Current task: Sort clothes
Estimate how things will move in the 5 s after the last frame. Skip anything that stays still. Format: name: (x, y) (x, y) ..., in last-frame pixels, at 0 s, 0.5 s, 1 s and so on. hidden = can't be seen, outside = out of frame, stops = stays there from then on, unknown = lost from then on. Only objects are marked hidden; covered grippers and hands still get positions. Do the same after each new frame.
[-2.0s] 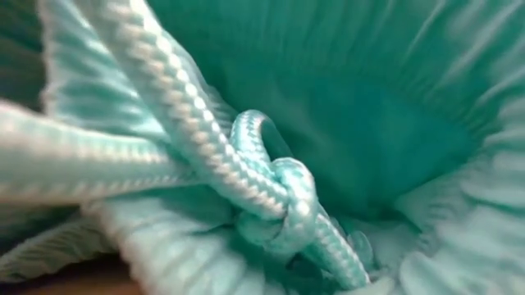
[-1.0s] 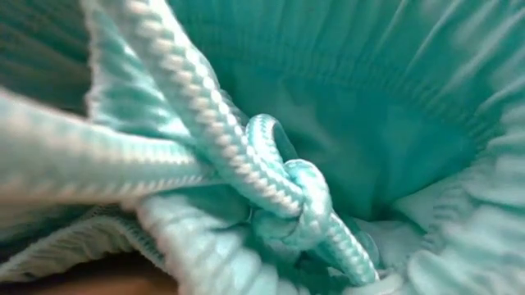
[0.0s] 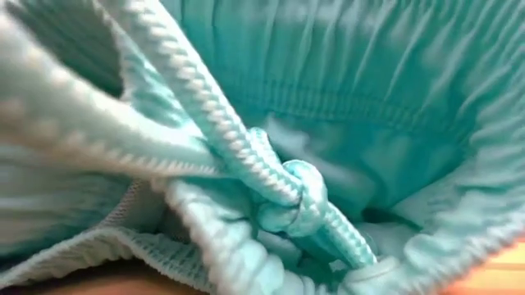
mint green drawstring shorts: (262, 142) (258, 141) (243, 143) (260, 146) stops

